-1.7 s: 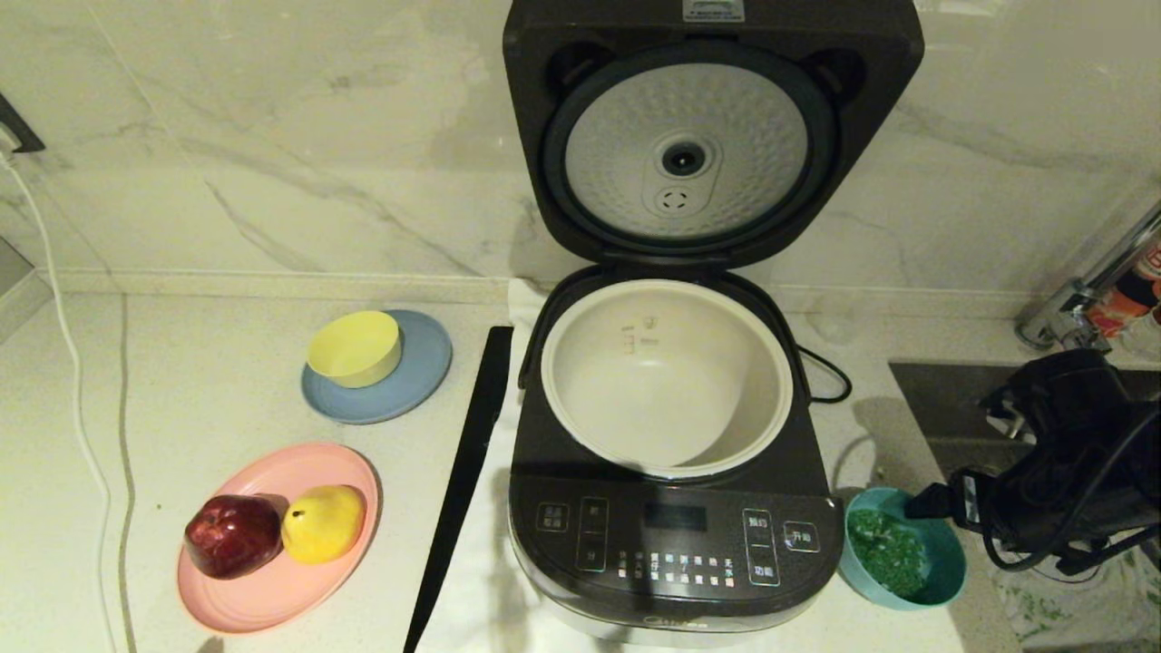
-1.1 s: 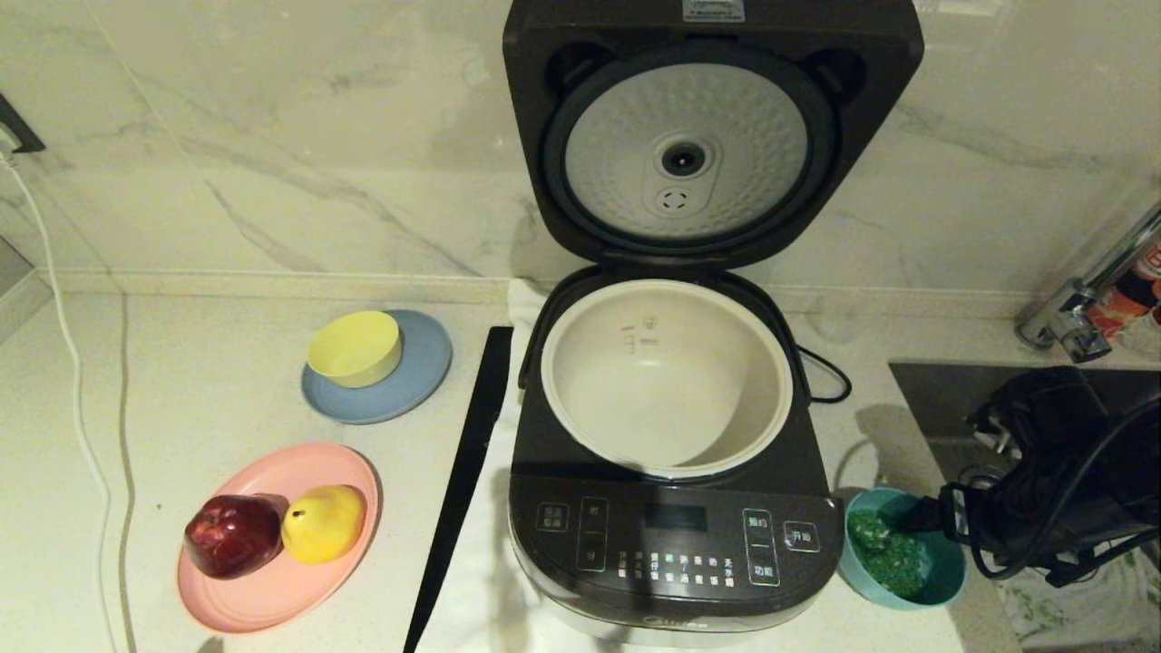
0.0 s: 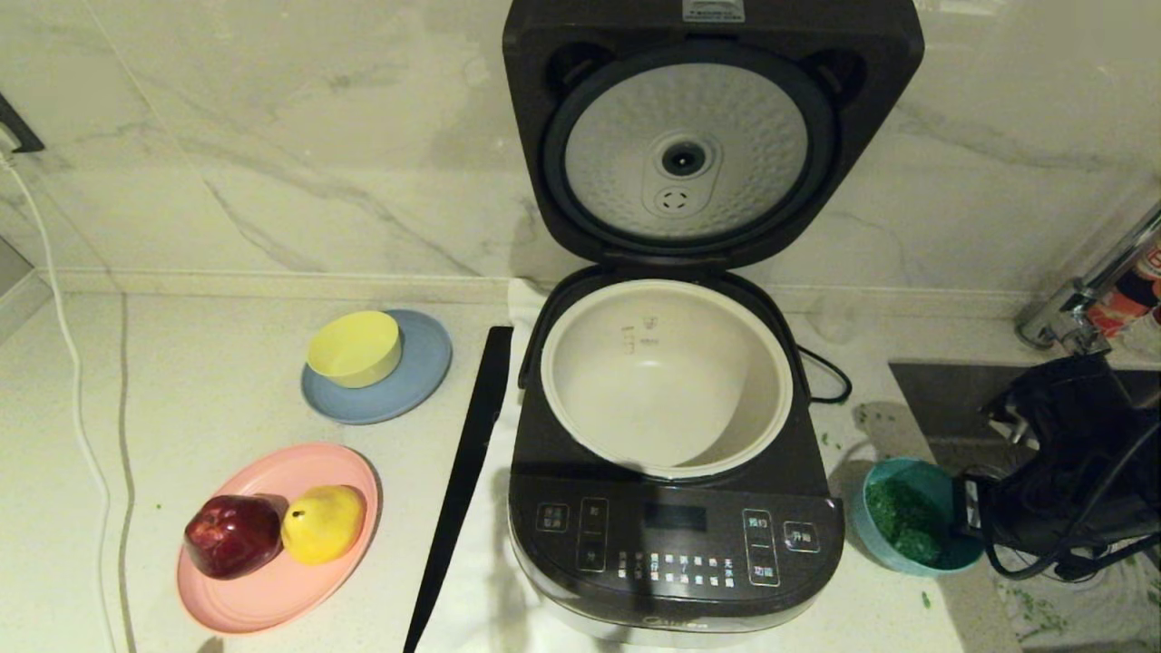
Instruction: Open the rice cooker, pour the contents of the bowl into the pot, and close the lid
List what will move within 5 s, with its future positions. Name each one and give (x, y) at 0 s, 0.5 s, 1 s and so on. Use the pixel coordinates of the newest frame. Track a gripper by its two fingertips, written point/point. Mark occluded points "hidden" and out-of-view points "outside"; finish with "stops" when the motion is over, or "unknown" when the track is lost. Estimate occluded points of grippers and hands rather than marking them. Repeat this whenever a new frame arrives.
teal bowl: (918, 517) (951, 488) (1018, 469) (1085, 476) (1123, 486) (1133, 484) (1142, 483) (1119, 472) (1061, 450) (999, 408) (934, 354)
robot's right gripper: (950, 530)/(953, 531) (978, 509)/(981, 511) (1044, 496)/(1047, 498) (1115, 515)/(1118, 518) outside outside outside outside (1098, 488)/(1100, 490) (1018, 431)/(1021, 433) (962, 372)/(966, 373)

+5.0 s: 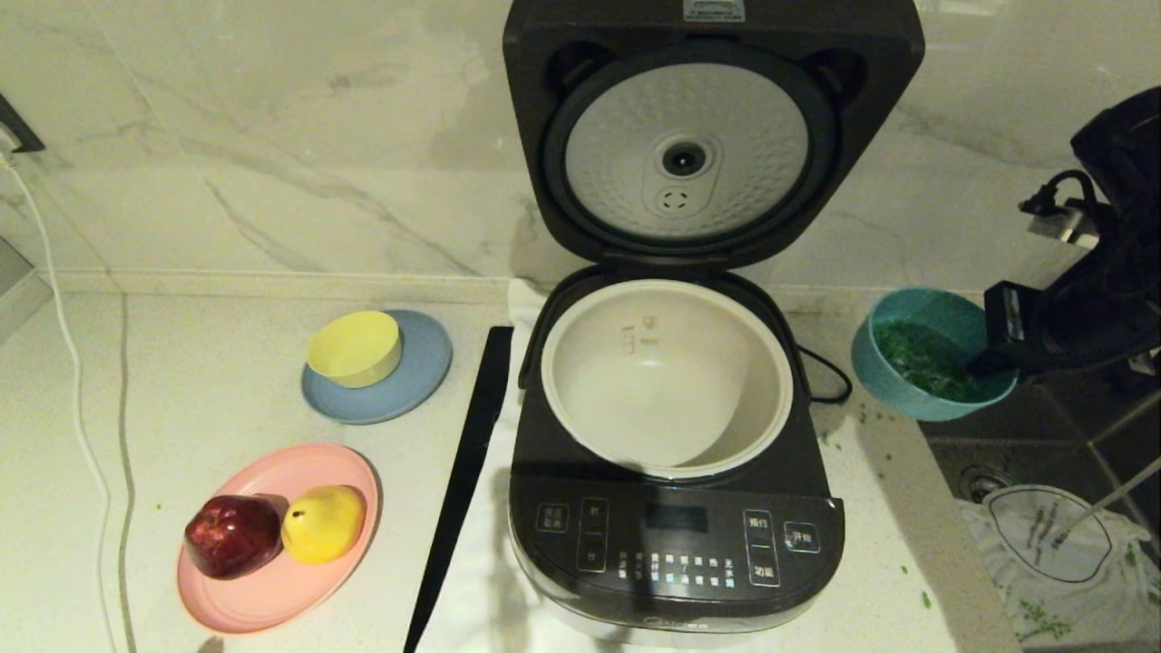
teal bowl: (934, 354) (854, 314) (775, 317) (727, 338) (686, 344) (675, 339) (671, 335) (687, 327) (701, 319) (685, 316) (670, 318)
robot's right gripper: (962, 372)/(966, 373) (891, 320)/(894, 321) (807, 325)/(810, 326) (760, 344)/(764, 345) (722, 352)/(725, 352) (718, 344)/(722, 344) (708, 336)/(711, 337) (728, 308)/(731, 308) (741, 308)/(745, 308) (720, 305)/(724, 305) (713, 302)/(716, 302)

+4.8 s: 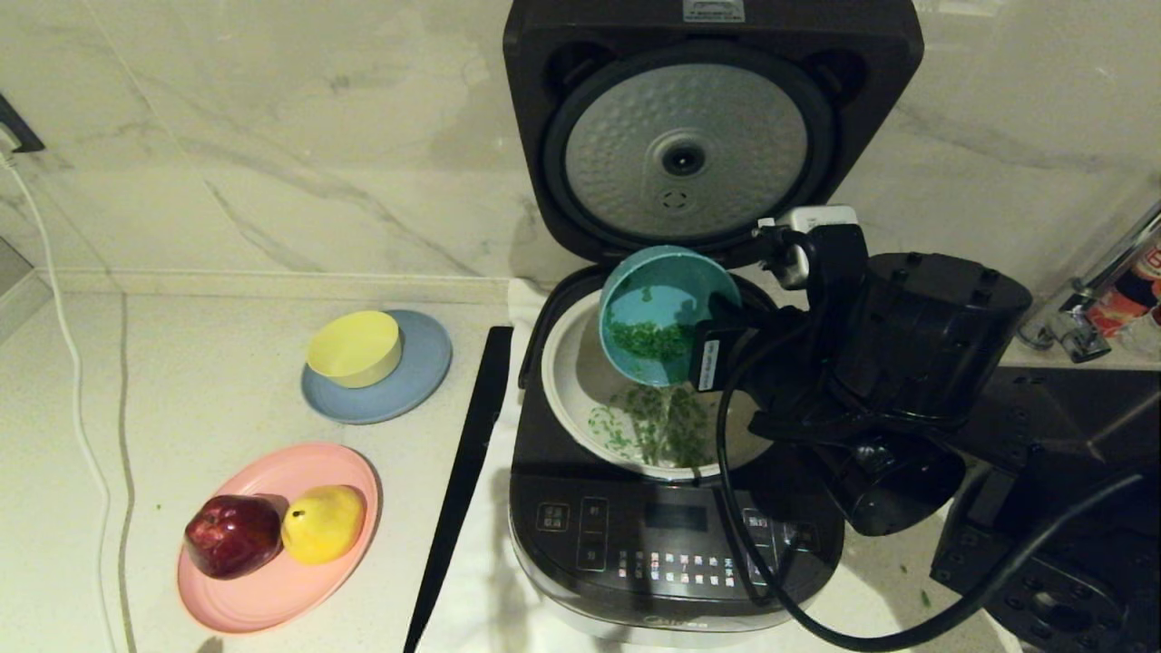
teal bowl: (669, 317) (671, 318) (673, 318) (676, 306) (690, 287) (756, 339) (888, 356) (1021, 373) hidden hidden hidden
robot's right gripper: (710, 300)/(714, 299) (715, 300)/(718, 300) (715, 298)/(719, 298) (718, 296)/(722, 296) (723, 283)/(725, 283) (786, 353)/(789, 354) (921, 371)/(924, 372) (1054, 400)/(1057, 402) (1159, 448)/outside outside outside

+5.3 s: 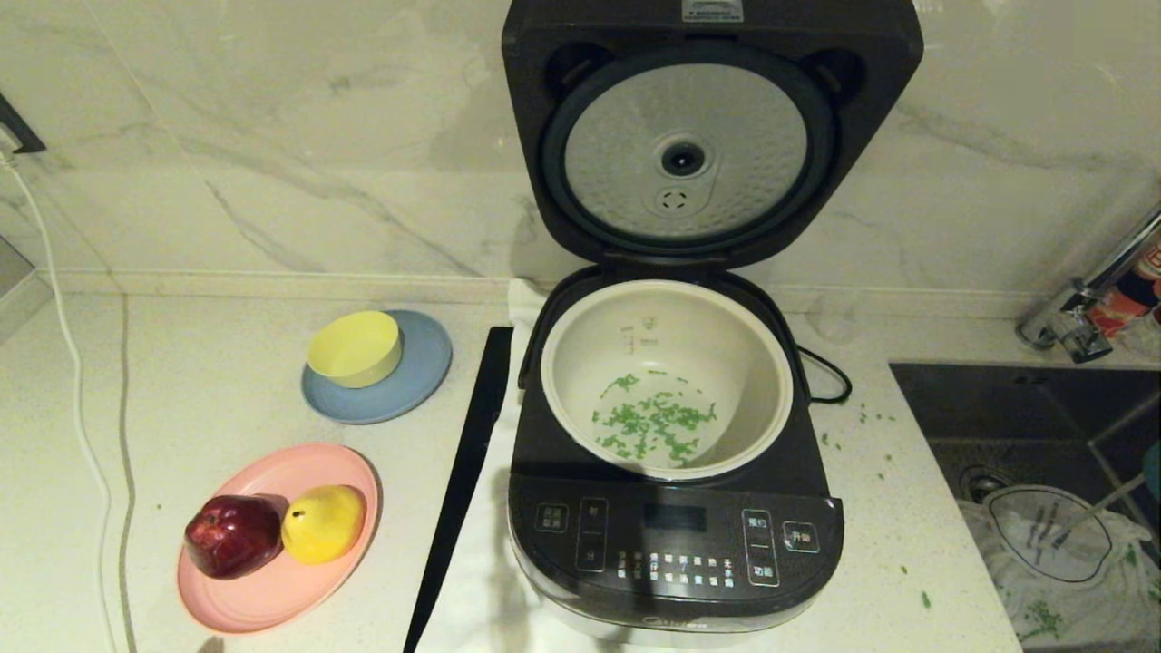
teal bowl: (1156, 472) (1156, 468) (1132, 456) (1107, 443) (1048, 427) (971, 375) (875, 313) (784, 297) (705, 307) (668, 312) (655, 318)
robot's right gripper: outside outside outside outside (1070, 463)/(1073, 465) (1004, 402)/(1007, 403) (905, 334)/(909, 335) (795, 296)/(798, 297) (725, 313)/(728, 314) (711, 322)/(714, 322) (695, 322)/(698, 322)

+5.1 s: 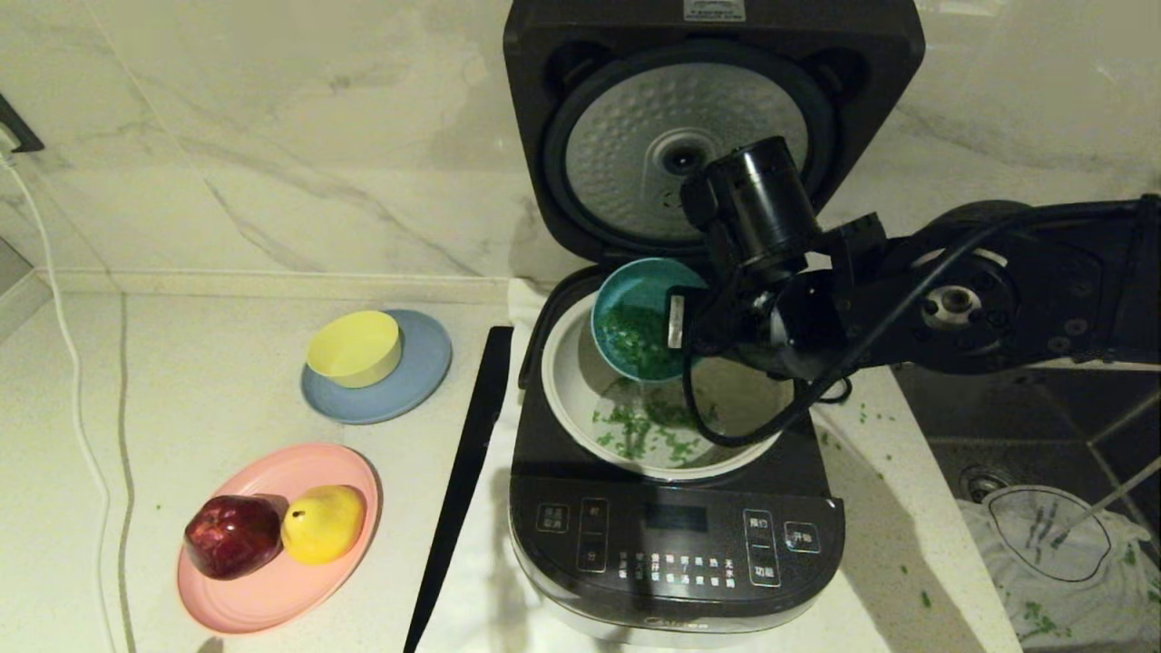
teal bowl: (653, 319) (645, 323) (650, 303) (650, 294) (649, 293) (648, 296) (648, 299) (650, 293) (661, 278) (685, 276) (734, 327)
robot's right gripper: (694, 323)/(697, 323) (687, 313)/(690, 313) (692, 287)/(695, 287) (700, 271)/(704, 271) (695, 283)/(699, 283) (694, 284)/(698, 283) (696, 284)/(700, 283) (701, 272)/(705, 271) (703, 269)/(707, 268) (722, 273)/(726, 273) (762, 335)/(765, 335)

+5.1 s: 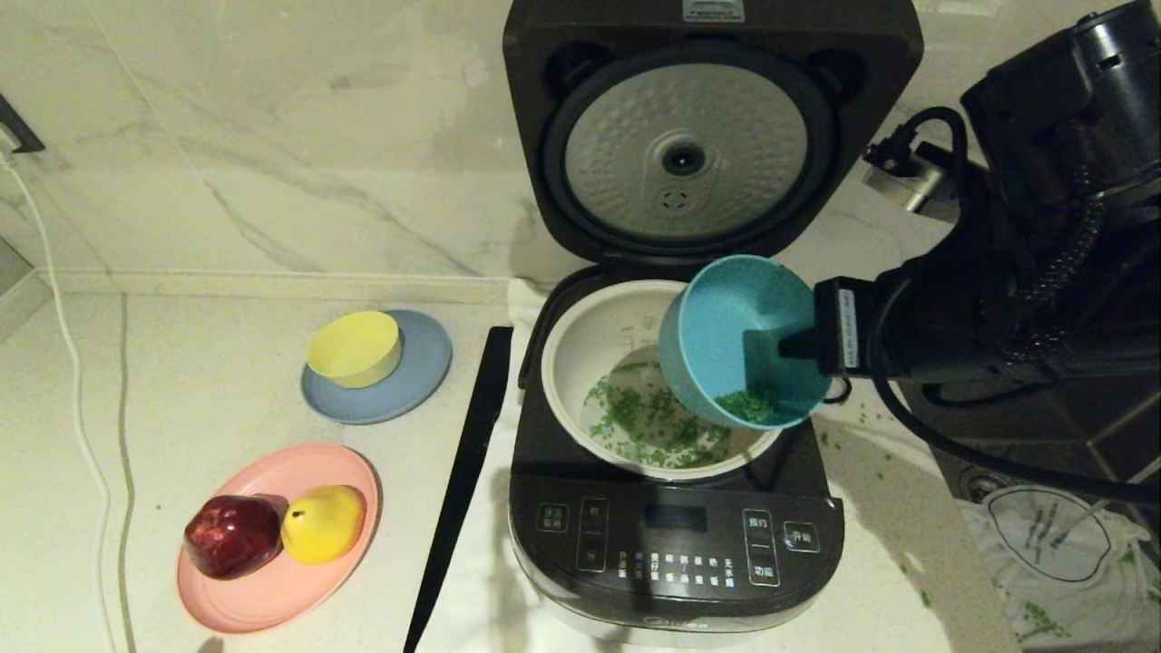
teal bowl: (747, 343) (873, 371) (1000, 399) (1115, 443) hidden hidden hidden hidden (1154, 477) (1151, 469) (1148, 463)
robot's right gripper: (778, 351)/(781, 351) (892, 396)/(896, 396) (1015, 422)/(1018, 424) (1150, 478)/(1153, 480) outside outside outside outside outside outside outside

